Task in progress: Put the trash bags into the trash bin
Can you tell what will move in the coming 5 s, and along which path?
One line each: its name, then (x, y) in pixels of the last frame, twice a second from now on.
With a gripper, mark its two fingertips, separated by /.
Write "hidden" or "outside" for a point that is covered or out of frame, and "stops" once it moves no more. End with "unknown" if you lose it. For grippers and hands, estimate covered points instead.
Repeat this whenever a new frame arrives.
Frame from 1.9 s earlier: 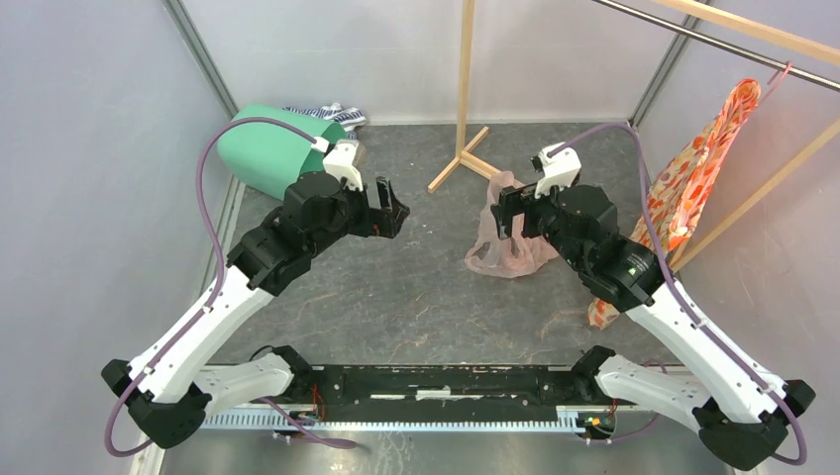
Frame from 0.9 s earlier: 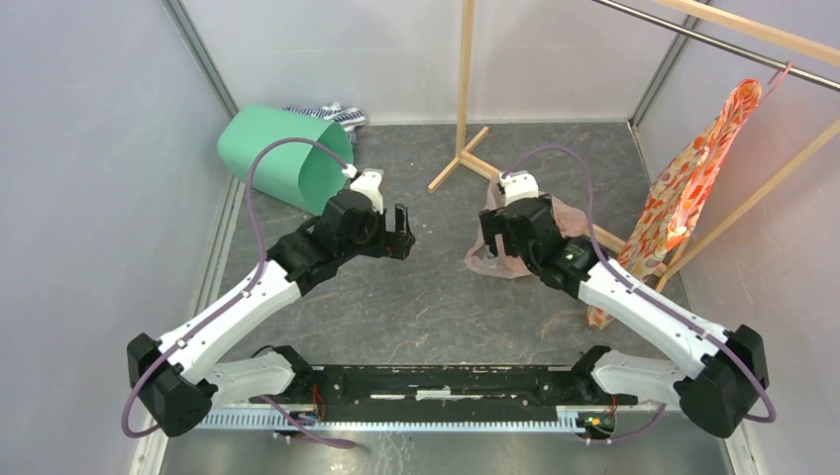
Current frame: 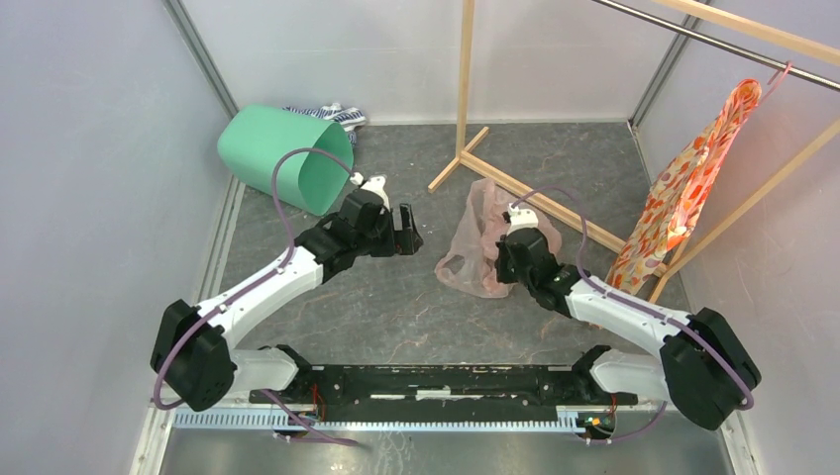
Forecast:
pink plastic trash bag: (494, 244) (466, 251) (461, 252) (468, 252) (475, 252) (476, 252) (477, 252) (479, 246) stops
robot's left gripper: (389, 243)/(421, 241) (386, 272)/(410, 263) (391, 272)/(408, 265) (402, 271)/(418, 267) (407, 269)/(427, 265) (403, 270)/(425, 267) (412, 266)/(423, 266) (404, 247)/(404, 247) (404, 246)/(404, 246) (412, 248)/(412, 248) (409, 249)/(417, 249)
robot's right gripper: (496, 263)/(496, 263) (473, 273)/(473, 273) (468, 276)/(468, 276) (470, 277)/(470, 277) (476, 279)/(476, 279) (476, 278)/(476, 278) (479, 278)/(479, 278) (489, 282)/(489, 282) (471, 269)/(495, 266) (444, 261)/(471, 248) (454, 250)/(454, 250)

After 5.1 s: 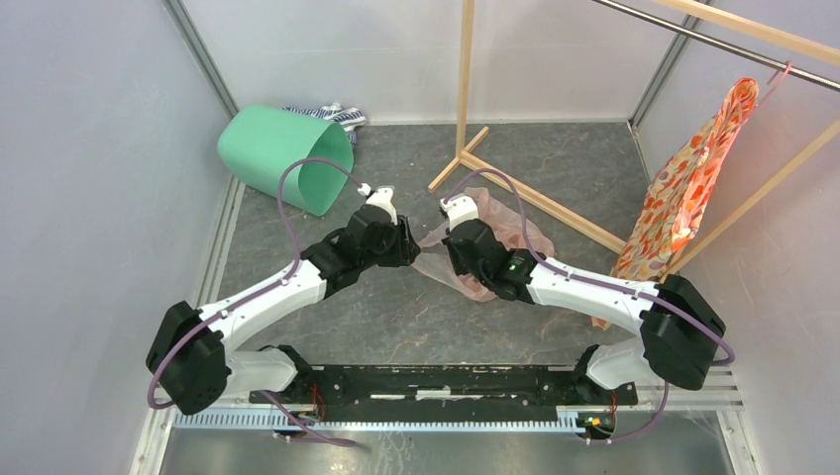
pink plastic trash bag: (483, 245) (483, 245) (477, 252) (461, 254) (440, 253) (441, 254) (442, 257) (443, 260) (440, 241) (422, 132) (430, 198)
robot's left gripper: (405, 248)/(419, 249) (406, 252)/(425, 250) (423, 245)/(423, 245) (404, 240)/(404, 240) (389, 244)/(389, 244) (388, 250)/(388, 250) (390, 270)/(390, 270) (390, 277)/(390, 277) (388, 276)/(388, 276) (350, 81)/(350, 81) (368, 251)/(368, 251)
robot's right gripper: (454, 250)/(454, 250) (452, 249)/(452, 249) (444, 259)/(444, 259) (426, 258)/(450, 247) (456, 235)/(480, 228) (465, 238)/(487, 242) (467, 236)/(487, 252) (475, 230)/(490, 247) (479, 241)/(479, 241) (481, 91)/(481, 91) (481, 250)/(481, 250)

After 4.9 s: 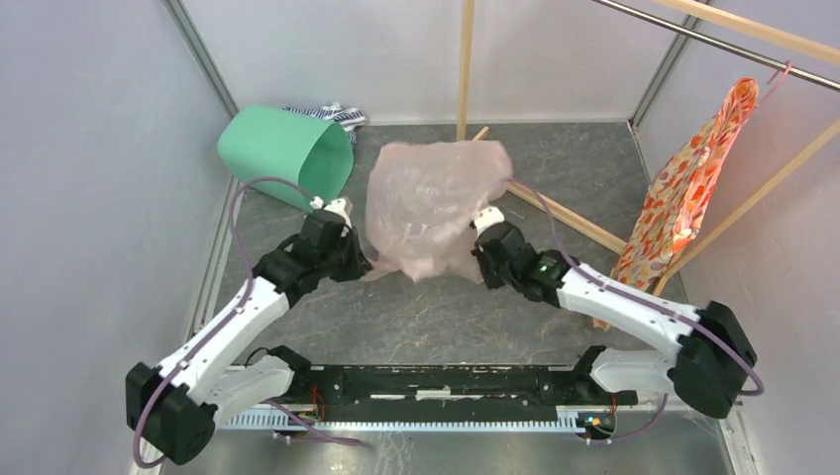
pink plastic trash bag: (430, 207) (423, 121) (444, 214) (434, 223) (434, 224) (437, 228) (430, 107) (429, 177) (437, 207) (463, 212) (490, 224)
robot's left gripper: (369, 264)/(369, 264) (334, 129)/(334, 129) (366, 214)/(366, 214) (364, 209)/(364, 209) (365, 211)/(365, 211) (365, 212)/(365, 212) (318, 91)/(318, 91) (365, 257)/(365, 257) (363, 198)/(364, 198) (341, 153)/(372, 149) (316, 153)/(353, 149)
robot's right gripper: (484, 268)/(484, 268) (511, 140)/(511, 140) (479, 254)/(492, 247) (472, 249)/(500, 234) (475, 252)/(507, 240) (484, 274)/(490, 272) (529, 110)/(529, 110) (498, 266)/(498, 266) (520, 189)/(520, 189) (558, 174)/(558, 174) (561, 184)/(561, 184)

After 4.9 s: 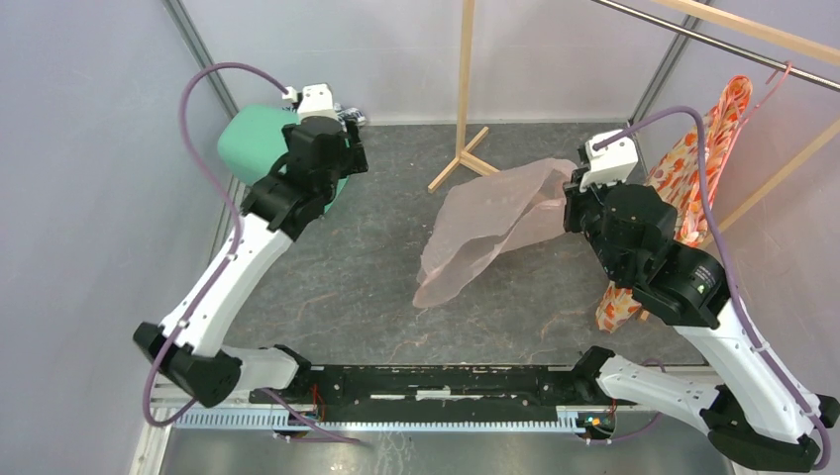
pink plastic trash bag: (491, 223) (485, 228) (479, 228) (479, 228) (485, 227) (511, 217) (556, 204) (570, 203) (559, 207) (546, 188) (512, 160)
green trash bin: (286, 157) (286, 157) (286, 157) (302, 146) (354, 150) (385, 160) (409, 184) (437, 210) (441, 216) stops
robot's left gripper: (320, 152)/(356, 146) (299, 153)/(330, 155) (286, 158)/(308, 162) (285, 156)/(285, 156) (312, 155)/(312, 155) (337, 183)/(337, 183) (359, 200)/(359, 200) (383, 222)/(388, 222) (375, 210)/(404, 210) (321, 175)/(349, 172) (349, 172)/(363, 182)
robot's right gripper: (564, 182)/(564, 182) (547, 191)/(547, 191) (543, 192)/(543, 192) (541, 194)/(541, 194) (549, 188)/(549, 188) (579, 158)/(579, 158) (672, 86)/(672, 86) (663, 31)/(663, 31) (645, 7)/(645, 7) outside outside

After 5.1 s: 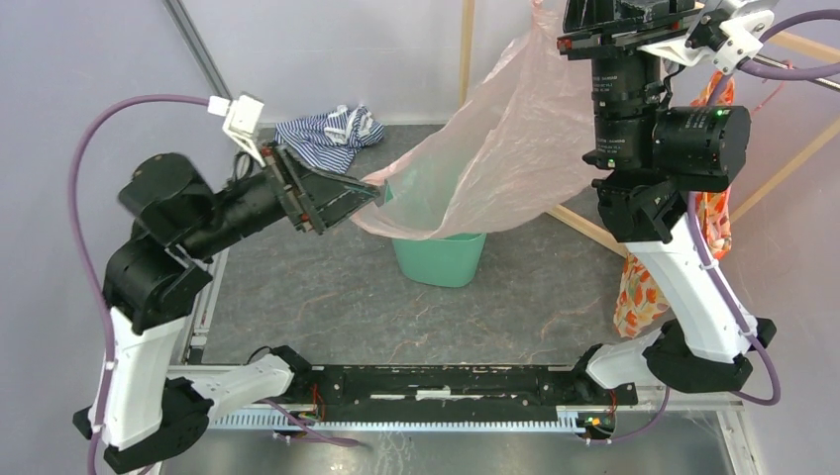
pink plastic trash bag: (501, 151) (465, 131) (436, 119) (429, 138) (435, 155) (423, 137) (417, 132) (407, 145) (399, 157) stops
robot's left gripper: (363, 179)/(381, 187) (369, 170)/(369, 170) (357, 170)/(357, 170) (341, 151)/(341, 151) (345, 117)/(345, 117) (331, 116)/(331, 116) (335, 123)/(335, 123) (338, 124)/(338, 124) (343, 124)/(343, 124) (347, 124)/(347, 124) (350, 129)/(350, 129)
robot's right gripper: outside outside outside outside (448, 47)/(494, 26) (517, 97)/(569, 76) (541, 133)/(583, 131) (513, 145)/(549, 141) (446, 197)/(472, 186) (439, 201)/(460, 190) (451, 178)/(480, 164)

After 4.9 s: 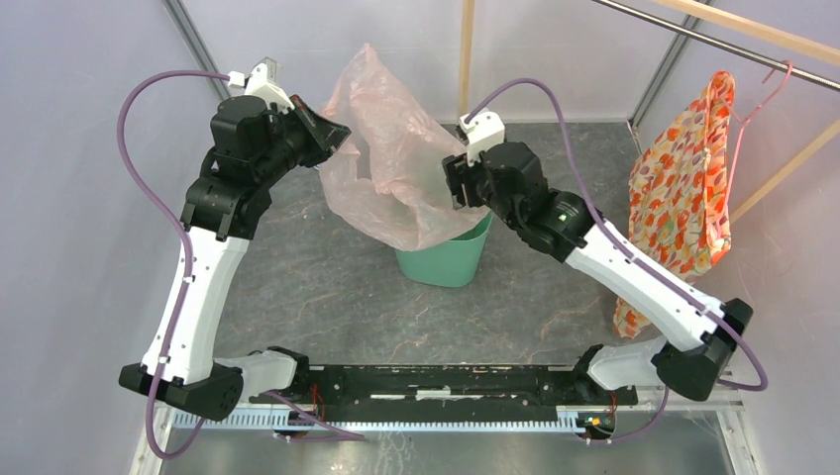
pink plastic trash bag: (396, 160) (398, 161) (393, 168) (399, 171) (405, 173) (413, 173) (425, 169) (443, 163) (441, 160) (436, 161) (435, 163)
robot's left gripper: (349, 129)/(349, 129) (351, 129)/(351, 129) (358, 128)/(358, 128) (372, 141)/(372, 141) (384, 145)/(384, 145) (408, 145)/(408, 145) (445, 134)/(445, 134) (429, 143)/(429, 143) stops
robot's right gripper: (448, 179)/(477, 165) (466, 181)/(487, 168) (448, 210)/(454, 205) (449, 207)/(463, 198) (442, 181)/(470, 166) (410, 191)/(431, 173) (480, 161)/(480, 161) (530, 175)/(531, 175) (497, 179)/(519, 163) (432, 149)/(455, 127) (445, 144)/(472, 122)

